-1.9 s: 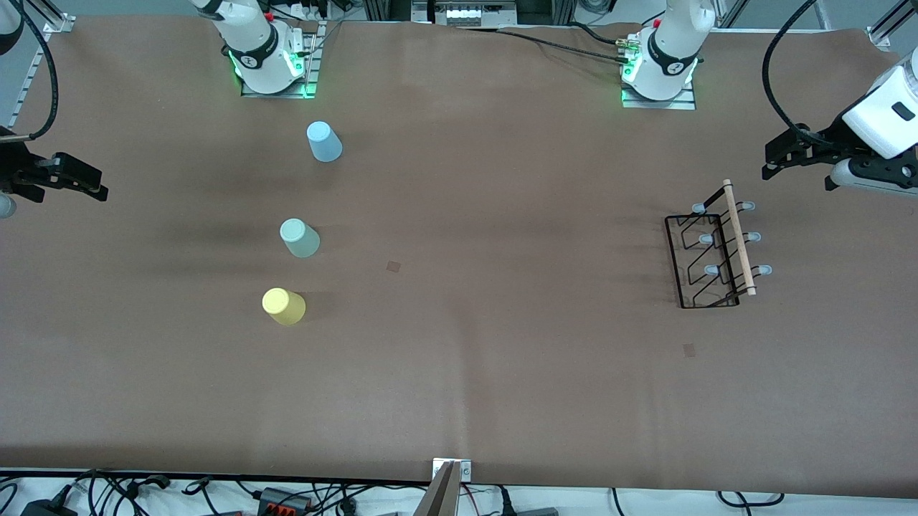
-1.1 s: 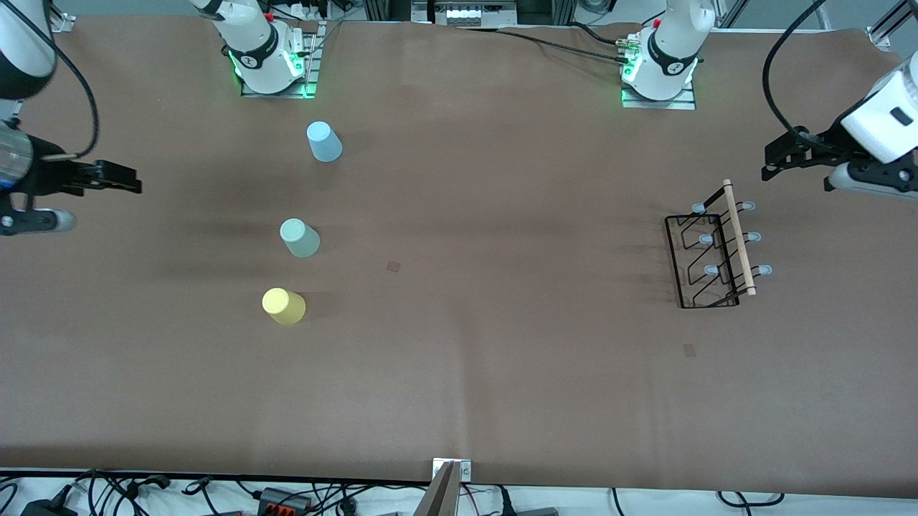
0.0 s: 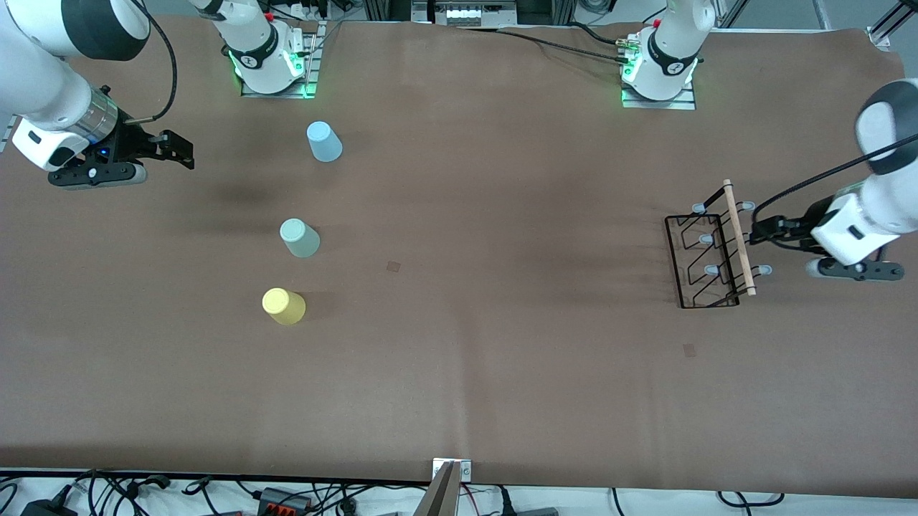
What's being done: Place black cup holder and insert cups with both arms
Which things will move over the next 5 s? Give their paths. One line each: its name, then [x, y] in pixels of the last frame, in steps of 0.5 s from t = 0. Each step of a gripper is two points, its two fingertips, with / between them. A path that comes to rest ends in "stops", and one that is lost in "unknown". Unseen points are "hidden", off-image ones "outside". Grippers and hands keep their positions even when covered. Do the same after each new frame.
black wire cup holder with wooden handle: [714, 251] [714, 251] [714, 251] [713, 252] [703, 251] [688, 250] [572, 233] [518, 235] [489, 235] [482, 232] [480, 230]
robot's left gripper: [752, 241]/[798, 244] [726, 236]/[768, 239] [723, 233]/[749, 235] [728, 233]/[738, 234] [735, 235]/[743, 236] [717, 229]/[725, 231] [585, 211]/[593, 212] [514, 214]/[521, 214] [484, 215]/[491, 215] [477, 212]/[484, 212] [475, 212]/[482, 212]
robot's right gripper: [143, 170]/[190, 165] [145, 168]/[192, 163] [152, 166]/[199, 160] [155, 166]/[202, 159] [159, 176]/[204, 170] [206, 224]/[248, 223] [261, 245]/[300, 246] [269, 243]/[307, 245] [274, 238]/[310, 240] [277, 237]/[313, 239] [286, 239]/[311, 240]

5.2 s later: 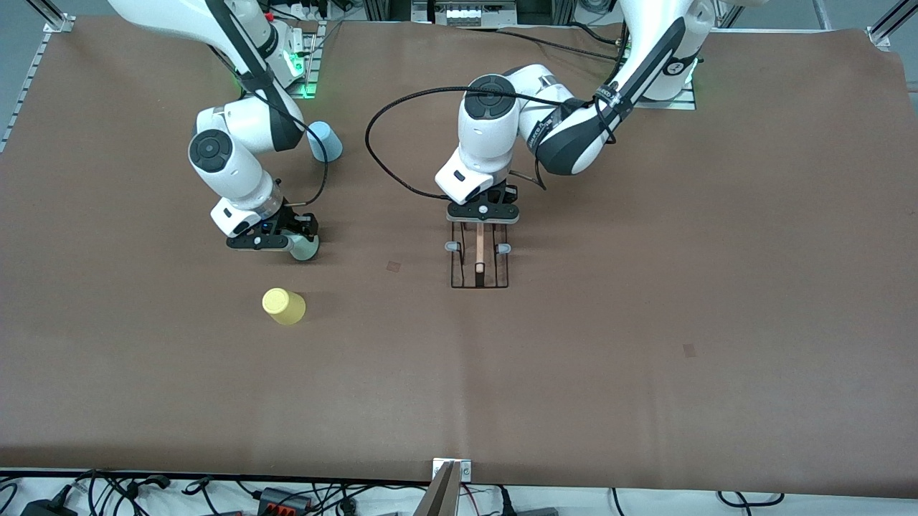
pale green cup: [303, 242] [278, 237] [308, 209] [389, 187] [440, 179] [448, 181] [453, 186] [458, 193] stops
robot's left gripper: [474, 213]/[485, 213] [467, 217]/[507, 217] [552, 216]/[603, 219] [663, 240]/[719, 247] [747, 225]/[801, 237] [762, 179]/[821, 185] [755, 174]/[814, 179] [761, 191]/[821, 197] [760, 189]/[820, 196] [755, 173]/[813, 182] [756, 175]/[814, 185]
robot's right gripper: [283, 239]/[309, 239] [251, 232]/[280, 230] [285, 200]/[315, 203] [393, 168]/[421, 178] [427, 167]/[454, 177] [433, 170]/[459, 179] [433, 172]/[466, 184] [351, 213]/[391, 223] [252, 270]/[294, 270] [252, 296]/[293, 292] [265, 307]/[296, 302]

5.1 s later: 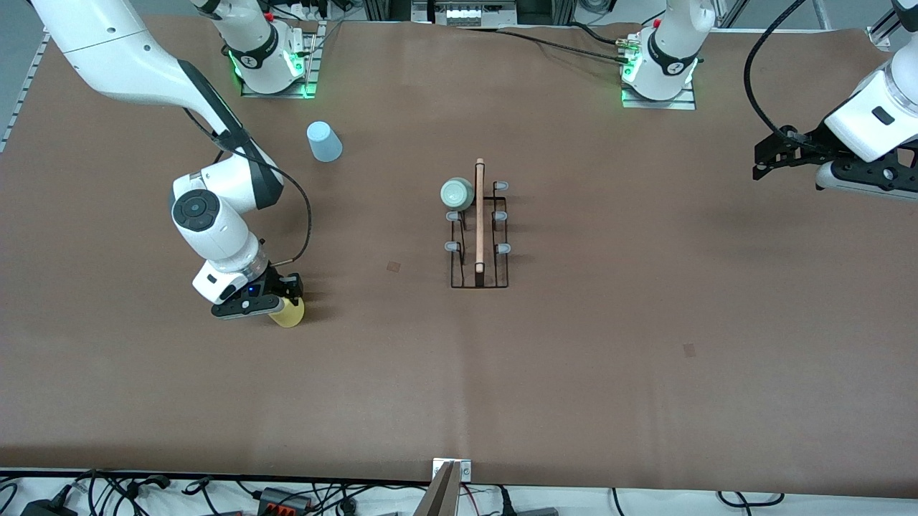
yellow cup: [284, 308] [304, 298] [378, 273] [448, 250] [456, 254] stops
robot's right gripper: [266, 308]/[294, 304] [283, 293]/[313, 293] [419, 239]/[448, 245] [432, 240]/[460, 246] [360, 239]/[405, 246] [88, 201]/[145, 208] outside/[54, 184] [16, 180]/[75, 188] [21, 182]/[80, 189] [21, 182]/[80, 189] [40, 184]/[96, 189]

